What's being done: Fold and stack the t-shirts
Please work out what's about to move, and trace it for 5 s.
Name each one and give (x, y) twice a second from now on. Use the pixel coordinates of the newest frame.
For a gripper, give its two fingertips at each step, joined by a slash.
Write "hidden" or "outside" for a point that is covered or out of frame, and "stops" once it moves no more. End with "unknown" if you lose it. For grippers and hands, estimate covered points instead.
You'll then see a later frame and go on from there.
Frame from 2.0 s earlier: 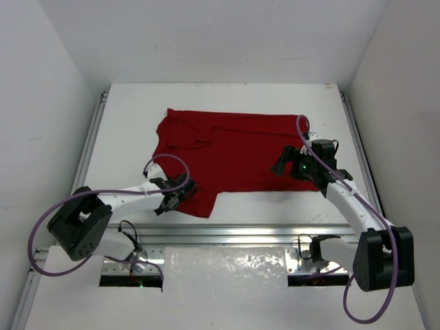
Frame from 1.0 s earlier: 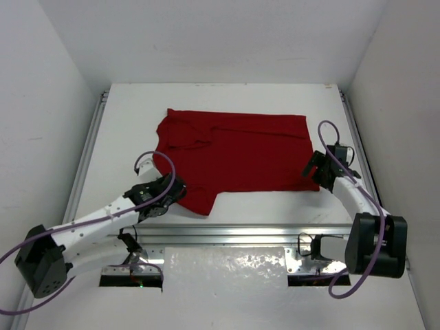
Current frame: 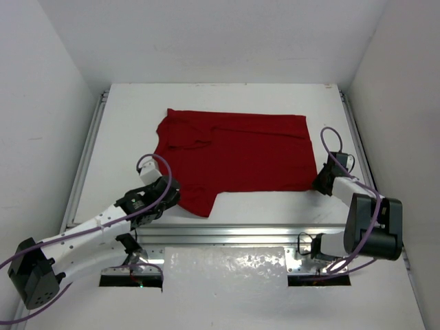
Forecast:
red t-shirt: (230, 156) (230, 154) (232, 147) (232, 141) (232, 140) stops
robot's left gripper: (174, 195)/(174, 195) (174, 174)/(174, 174) (172, 151)/(172, 151) (173, 134)/(173, 134) (177, 124)/(177, 124) (173, 120)/(173, 120) (172, 120)/(172, 120) (174, 115)/(174, 115) (169, 117)/(174, 113) (160, 135)/(176, 121) (189, 145)/(201, 133)
robot's right gripper: (315, 187)/(315, 187) (318, 177)/(318, 177) (316, 167)/(316, 167) (314, 149)/(314, 149) (312, 143)/(312, 143) (313, 139)/(313, 139) (311, 137)/(311, 137) (305, 129)/(314, 133) (262, 117)/(280, 119) (249, 135)/(266, 136) (263, 144)/(279, 149)

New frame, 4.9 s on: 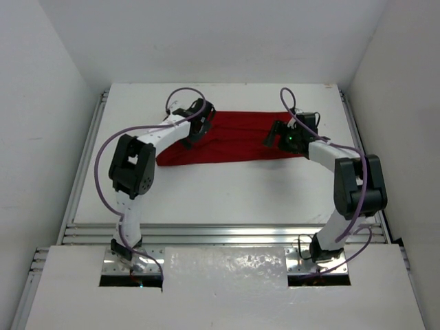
red t-shirt: (232, 136) (232, 136) (232, 136) (232, 136) (232, 136) (232, 136) (232, 136) (236, 135) (235, 137) (231, 142) (231, 149)
robot's left gripper: (189, 144)/(201, 132) (192, 148)/(198, 142) (195, 143)/(195, 143) (194, 123)/(194, 123) (200, 120)/(202, 119) (172, 124)/(187, 112) (154, 163)/(165, 153) (161, 152)/(161, 152) (152, 139)/(152, 139) (163, 112)/(170, 108) (158, 119)/(170, 110)
robot's right gripper: (263, 143)/(279, 148) (261, 144)/(277, 149) (261, 144)/(277, 148) (261, 144)/(277, 148) (261, 144)/(277, 148) (260, 141)/(276, 145) (251, 140)/(268, 141) (280, 144)/(298, 149) (283, 159)/(300, 167) (243, 189)/(257, 199) (237, 140)/(258, 143)

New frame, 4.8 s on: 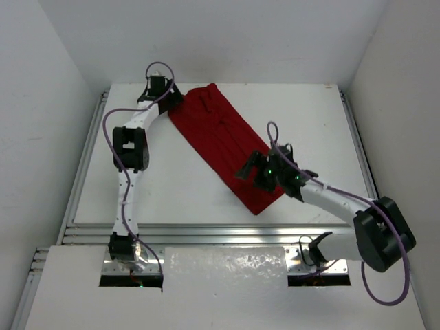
red t-shirt: (231, 149) (231, 149) (236, 154) (222, 159) (223, 159) (223, 159) (223, 159) (223, 159) (223, 159) (224, 157) (224, 152)
robot's left gripper: (170, 106)/(183, 99) (146, 117)/(158, 107) (176, 119)/(183, 114) (198, 104)/(205, 100) (188, 104)/(203, 96) (159, 142)/(176, 131) (170, 207)/(184, 199) (183, 215)/(192, 210) (190, 217)/(190, 216) (189, 216)/(189, 216) (195, 188)/(195, 188)
robot's right gripper: (236, 175)/(253, 184) (247, 150)/(265, 147) (249, 164)/(268, 165) (225, 175)/(242, 184) (229, 173)/(248, 180) (240, 174)/(258, 175) (242, 207)/(256, 208) (243, 220)/(252, 222) (247, 224)/(247, 224) (246, 221)/(246, 221) (249, 190)/(249, 190)

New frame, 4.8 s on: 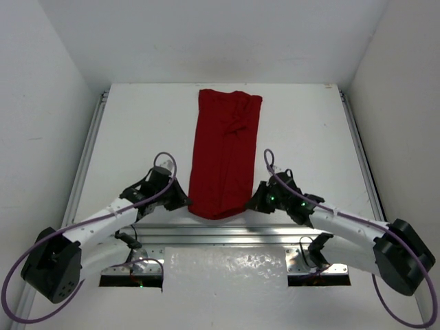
red t-shirt: (224, 155) (225, 147) (226, 139) (226, 133) (226, 131) stops
robot's left gripper: (191, 203)/(191, 203) (194, 162)/(194, 162) (202, 139)/(202, 139) (206, 132)/(206, 132) (201, 127)/(201, 127) (197, 132)/(204, 128) (181, 128)/(197, 120) (212, 148)/(212, 148) (217, 132)/(217, 132) (184, 124)/(195, 119) (189, 157)/(189, 157)
robot's right gripper: (246, 206)/(246, 206) (248, 169)/(248, 169) (248, 149)/(248, 149) (250, 141)/(250, 141) (254, 141)/(254, 141) (250, 131)/(257, 136) (252, 126)/(252, 126) (240, 140)/(240, 140) (241, 129)/(241, 129) (240, 108)/(249, 112) (245, 167)/(245, 167)

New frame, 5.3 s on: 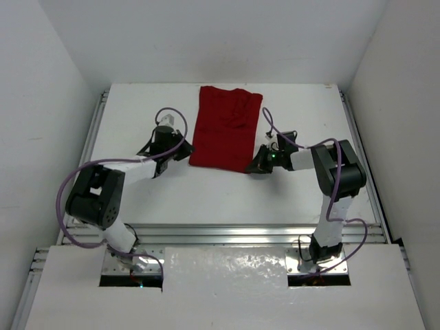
red t-shirt: (225, 129) (227, 131) (221, 145) (217, 150) (217, 150) (217, 150) (219, 155) (224, 170) (225, 167) stops
robot's left gripper: (194, 149)/(194, 149) (195, 162)/(195, 162) (193, 183)/(193, 183) (175, 196)/(187, 190) (188, 197)/(196, 193) (198, 196)/(199, 196) (196, 201)/(196, 201) (196, 215)/(196, 215) (194, 188)/(194, 188) (189, 168)/(189, 168) (197, 148)/(197, 148)
robot's right gripper: (245, 171)/(245, 171) (252, 175)/(252, 175) (260, 189)/(260, 189) (254, 192)/(263, 195) (252, 187)/(256, 189) (251, 188)/(252, 189) (254, 193)/(254, 193) (259, 204)/(259, 204) (263, 184)/(263, 184) (259, 170)/(259, 170) (261, 153)/(261, 153)

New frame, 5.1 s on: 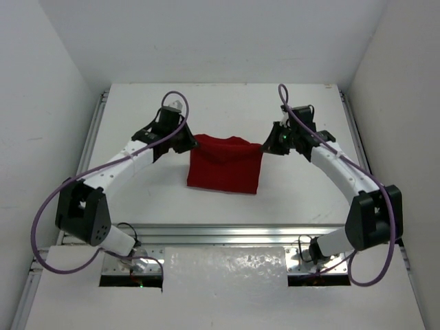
red t-shirt: (225, 164) (225, 164) (225, 162) (224, 158) (224, 154) stops
robot's left gripper: (198, 145)/(198, 145) (201, 140)/(201, 140) (202, 140)/(202, 140) (200, 137)/(200, 137) (197, 134)/(197, 134) (194, 138)/(194, 138) (184, 134)/(191, 130) (204, 137)/(204, 137) (199, 133)/(200, 133) (179, 135)/(187, 128) (191, 140)/(195, 137)
robot's right gripper: (261, 150)/(261, 150) (259, 143)/(259, 143) (257, 142)/(257, 142) (258, 140)/(258, 140) (255, 130)/(255, 130) (250, 133)/(255, 134) (250, 128)/(250, 128) (241, 132)/(241, 132) (238, 123)/(244, 124) (247, 124)/(264, 126) (243, 139)/(255, 141)

